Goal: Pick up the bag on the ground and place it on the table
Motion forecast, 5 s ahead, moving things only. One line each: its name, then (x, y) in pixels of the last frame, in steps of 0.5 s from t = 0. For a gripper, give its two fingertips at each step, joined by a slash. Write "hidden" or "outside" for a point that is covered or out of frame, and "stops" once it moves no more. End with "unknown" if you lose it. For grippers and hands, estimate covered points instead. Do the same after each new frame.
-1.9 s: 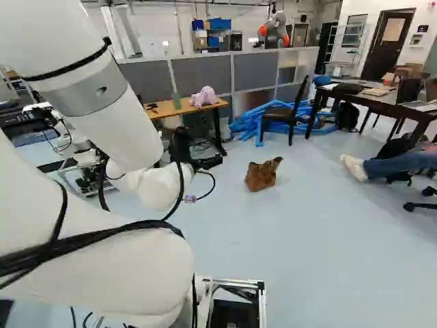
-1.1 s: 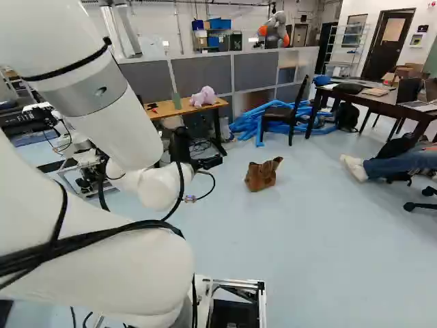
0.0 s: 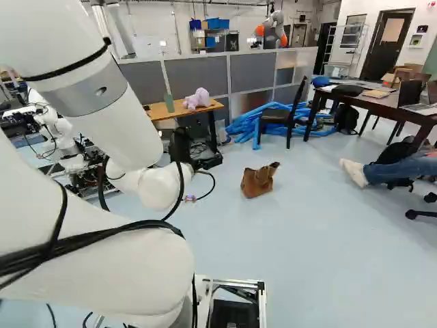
brown paper bag: (258, 181) (253, 187) (249, 193) (243, 202) (237, 212) (232, 222) stops
black two-finger gripper: (222, 161)/(216, 156) (222, 161)/(216, 156) (222, 161)/(216, 156) (222, 161)/(216, 156) (222, 161)/(216, 156) (222, 161)/(216, 156) (222, 161)/(216, 156) (224, 167)/(220, 162) (226, 175)/(225, 169) (227, 182)/(230, 177) (226, 186)/(229, 180)

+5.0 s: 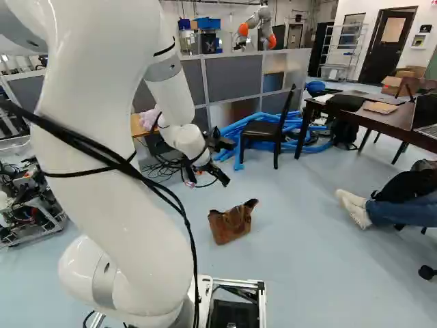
black two-finger gripper: (225, 186)/(229, 180) (229, 185)/(233, 179) (234, 187)/(238, 181) (238, 189)/(241, 184) (239, 193)/(243, 188) (239, 197)/(243, 191) (239, 200)/(243, 196) (239, 204)/(243, 199) (239, 208)/(242, 203) (239, 212)/(241, 207) (238, 217)/(240, 212)

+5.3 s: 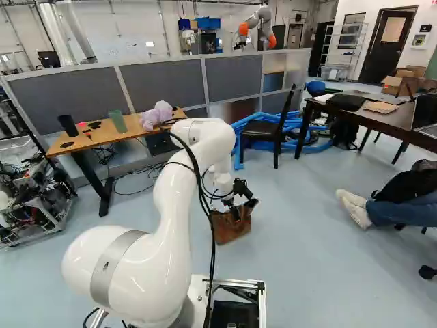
brown paper bag: (231, 223) (231, 223) (231, 223) (231, 223) (232, 223) (232, 222) (232, 220) (232, 217) (232, 213) (231, 209) (231, 206)
black two-finger gripper: (237, 221)/(238, 215) (237, 223)/(239, 219) (236, 225)/(238, 220) (232, 223)/(235, 219) (230, 220)/(232, 218) (229, 217)/(231, 215) (228, 213)/(231, 211) (228, 210)/(230, 207) (229, 205)/(231, 203) (229, 202)/(231, 200) (229, 198)/(231, 196)

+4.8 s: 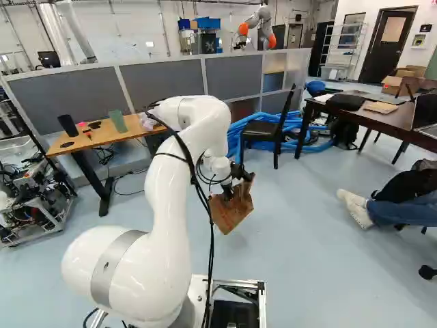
brown paper bag: (231, 207) (231, 204) (231, 200) (231, 197) (231, 192) (230, 187) (227, 182) (224, 177) (221, 171) (218, 168) (214, 165)
black two-finger gripper: (229, 200)/(231, 197) (229, 195)/(231, 193) (230, 190)/(232, 188) (230, 186)/(232, 184) (230, 181)/(232, 179) (228, 176)/(230, 174) (225, 170)/(227, 168) (221, 165)/(223, 163) (218, 160)/(220, 158) (216, 155)/(218, 153) (213, 151)/(215, 149)

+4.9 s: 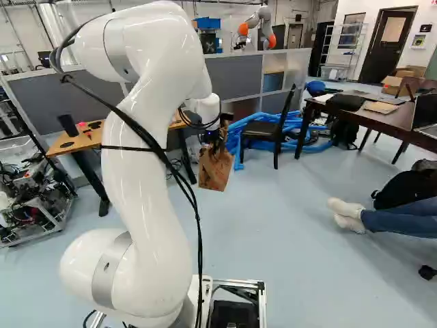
brown paper bag: (215, 166) (212, 162) (209, 159) (206, 156) (201, 152) (196, 148) (196, 141) (192, 134) (184, 128) (181, 123) (186, 117)
black two-finger gripper: (214, 152)/(216, 150) (211, 147)/(213, 145) (209, 143)/(211, 141) (206, 139)/(208, 137) (202, 134)/(204, 132) (199, 128)/(201, 126) (197, 122)/(199, 120) (193, 115)/(195, 113) (186, 108)/(189, 106) (183, 102)/(186, 100) (187, 94)/(190, 92)

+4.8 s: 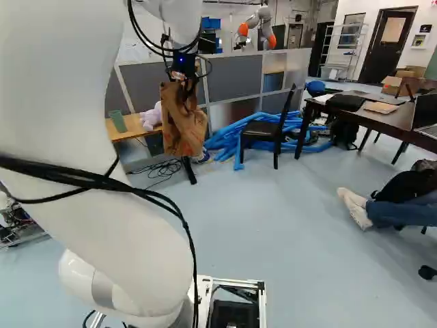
brown paper bag: (183, 120) (191, 113) (198, 107) (203, 100) (203, 96) stops
black two-finger gripper: (185, 98)/(188, 96) (189, 88)/(192, 86) (193, 78)/(197, 76) (196, 68)/(200, 67) (196, 65)/(199, 63) stops

